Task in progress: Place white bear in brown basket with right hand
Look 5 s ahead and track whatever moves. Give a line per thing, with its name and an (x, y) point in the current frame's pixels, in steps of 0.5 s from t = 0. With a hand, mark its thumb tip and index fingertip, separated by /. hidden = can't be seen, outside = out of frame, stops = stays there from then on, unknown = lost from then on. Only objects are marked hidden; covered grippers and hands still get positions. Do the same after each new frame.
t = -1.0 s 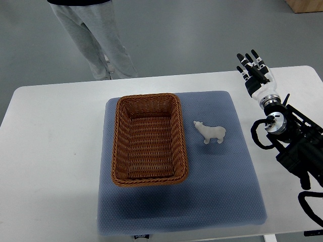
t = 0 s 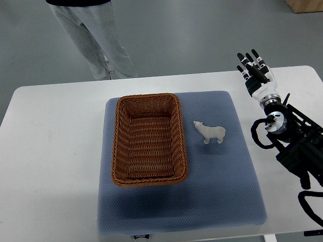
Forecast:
black and white robot hand: (239, 54)/(238, 67) (240, 54)/(239, 67) (238, 54)/(238, 65) (223, 55)/(226, 56) (208, 57)/(215, 47) (210, 89)/(201, 63) (221, 127)/(197, 101) (221, 140)/(200, 115) (211, 145)/(192, 121) (213, 143)/(196, 122) (212, 140)/(206, 125)

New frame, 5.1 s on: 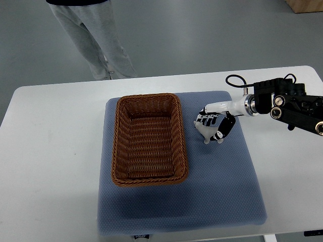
white toy bear: (210, 133) (208, 123) (203, 99) (178, 98) (152, 115) (151, 127) (153, 130) stops
black and white robot hand: (212, 139)/(207, 126) (210, 128)/(211, 117) (206, 105)/(207, 93) (182, 104)/(183, 91) (157, 120)/(157, 107) (155, 133)/(155, 120) (158, 136)/(157, 124) (161, 140)/(143, 125) (163, 102)/(153, 80) (187, 50)/(194, 43) (221, 43)/(228, 51)

